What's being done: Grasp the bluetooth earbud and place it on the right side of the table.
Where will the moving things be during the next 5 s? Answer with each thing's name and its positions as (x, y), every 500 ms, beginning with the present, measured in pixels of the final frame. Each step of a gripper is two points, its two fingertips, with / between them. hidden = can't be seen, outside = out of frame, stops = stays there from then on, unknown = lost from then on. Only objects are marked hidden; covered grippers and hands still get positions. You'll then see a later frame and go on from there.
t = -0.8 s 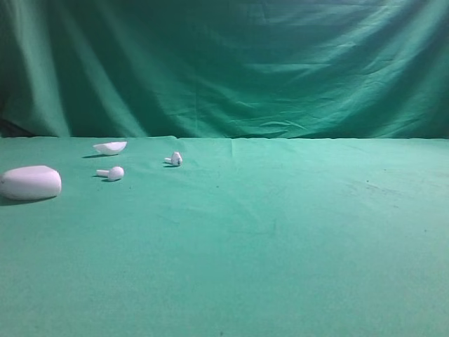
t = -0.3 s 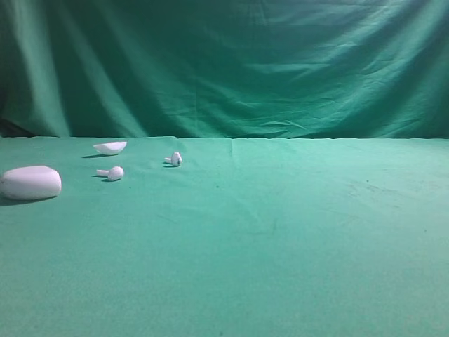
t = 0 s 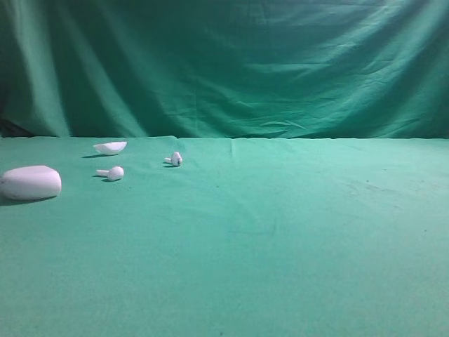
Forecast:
white bluetooth earbud: (175, 159) (175, 159) (175, 159) (175, 159) (175, 159) (175, 159) (175, 159) (177, 149) hidden hidden hidden
black robot gripper: outside outside outside outside (246, 74)/(262, 76) (169, 134)/(207, 132) (161, 160)/(190, 159) (169, 152)/(185, 152) (250, 151)/(260, 150) (350, 153)/(355, 152) (448, 155)/(448, 154)

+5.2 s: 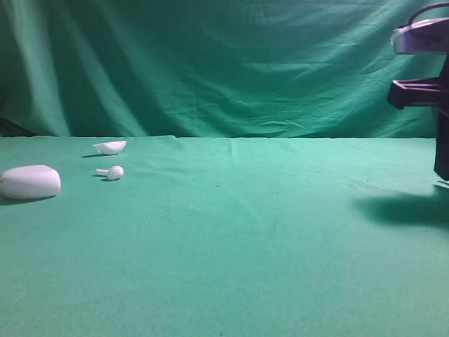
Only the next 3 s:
black robot gripper: (445, 180)/(448, 179) (427, 185)/(448, 184) outside outside outside outside outside

